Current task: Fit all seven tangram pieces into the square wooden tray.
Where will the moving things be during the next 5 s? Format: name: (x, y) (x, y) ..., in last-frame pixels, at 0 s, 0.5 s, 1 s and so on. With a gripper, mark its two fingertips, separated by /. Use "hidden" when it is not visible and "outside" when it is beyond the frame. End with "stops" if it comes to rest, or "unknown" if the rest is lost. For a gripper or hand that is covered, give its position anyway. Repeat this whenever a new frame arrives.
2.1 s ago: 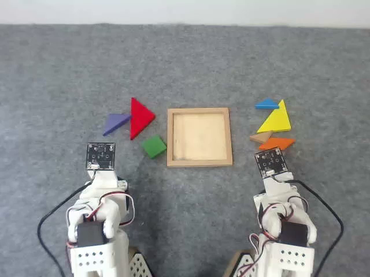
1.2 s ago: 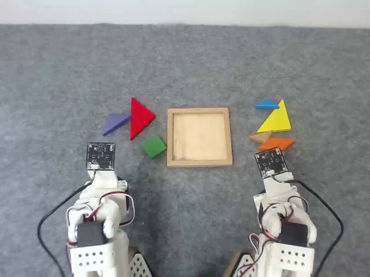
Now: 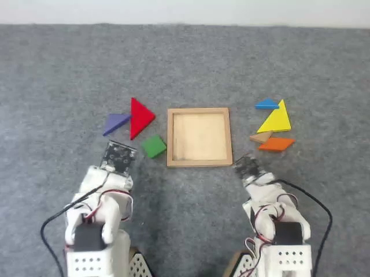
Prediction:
left gripper: (107, 176)/(113, 178) (113, 136)/(124, 135) (126, 118)/(146, 118) (124, 125)/(155, 124) (125, 123)/(157, 120) (126, 121)/(159, 115) (127, 120)/(161, 112) (126, 120)/(163, 114) (128, 119)/(162, 112) stops

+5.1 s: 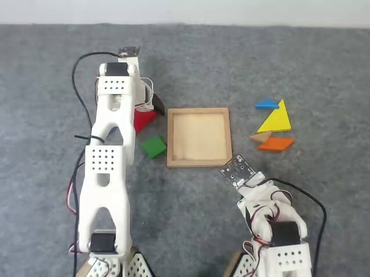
red large triangle: (142, 116) (142, 116) (142, 116) (145, 114) (148, 111) (153, 114) (155, 119) (155, 127) (161, 139) (171, 141) (185, 140)
green square: (154, 147) (154, 147) (154, 147) (154, 147) (154, 147) (154, 147) (154, 147) (151, 150) (148, 156) hidden hidden
left gripper: (129, 117)/(164, 115) (129, 117)/(161, 115) (130, 117)/(160, 116) (134, 113)/(159, 113) (138, 106)/(159, 108) (144, 106)/(163, 110) (146, 113)/(165, 117) (147, 120)/(165, 124) (154, 134)/(171, 138) (163, 135)/(180, 140) (176, 134)/(193, 140)

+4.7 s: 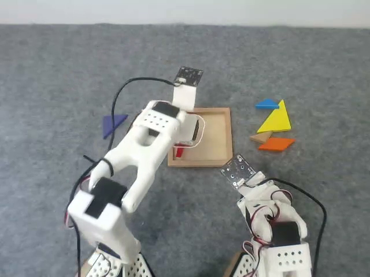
red large triangle: (176, 139) (190, 141) (188, 139) (187, 137) stops
left gripper: (168, 133)/(185, 138) (182, 135)/(199, 141) (177, 131)/(196, 137) (173, 126)/(193, 132) (162, 126)/(182, 132) (151, 128)/(170, 132) (139, 130)/(158, 132) (123, 142)/(141, 144) (106, 157)/(122, 159) (101, 162)/(113, 164) (100, 165)/(108, 166)
right gripper: (256, 193)/(261, 189) (256, 193)/(261, 189) (256, 193)/(261, 189) (256, 193)/(261, 189) (257, 192)/(262, 188) (259, 190)/(264, 186) (260, 188)/(265, 185) (244, 170)/(249, 166) (224, 147)/(229, 143) (212, 137)/(217, 133) (210, 135)/(215, 132)

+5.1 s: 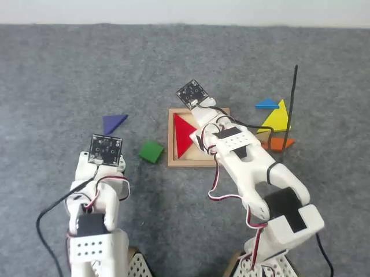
yellow large triangle: (277, 119) (278, 119) (278, 119) (278, 119) (278, 119) (278, 120) (277, 121) (277, 122) (286, 117) stops
right gripper: (209, 135)/(214, 132) (199, 140)/(204, 136) (205, 137)/(209, 133) (213, 130)/(219, 127) (216, 127)/(224, 123) (228, 126)/(240, 122) (245, 127)/(264, 123) (262, 128)/(287, 125) (275, 128)/(298, 126) (275, 132)/(298, 118) (276, 122)/(299, 111)

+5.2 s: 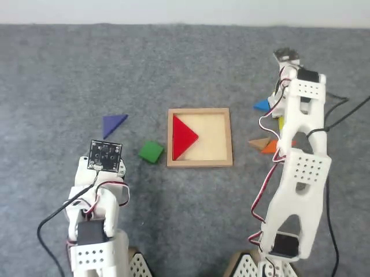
yellow large triangle: (287, 115) (287, 114) (287, 114) (288, 116) (289, 117) (290, 118) (291, 121) (293, 124) (295, 127) (296, 129) (299, 131)
right gripper: (276, 118)/(299, 109) (277, 113)/(299, 106) (278, 113)/(299, 106) (279, 112)/(300, 109) (280, 112)/(300, 110) (282, 112)/(302, 112) (283, 117)/(303, 117) (285, 123)/(305, 123) (287, 124)/(307, 126) (289, 124)/(309, 129) (290, 127)/(311, 131)

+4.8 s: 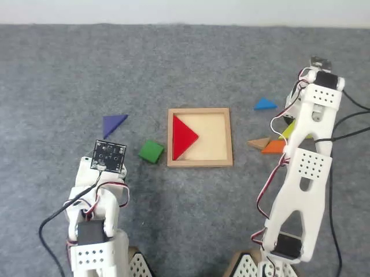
yellow large triangle: (297, 129) (302, 136) (302, 136) hidden (302, 136) (302, 136) (302, 136) (301, 135) stops
right gripper: (290, 125)/(309, 129) (291, 132)/(313, 134) (297, 127)/(320, 133) (292, 135)/(317, 143) (291, 134)/(316, 149) (292, 127)/(321, 151) (291, 122)/(319, 146) (290, 123)/(317, 147) (288, 123)/(314, 148) (290, 123)/(315, 146) (291, 124)/(316, 144)

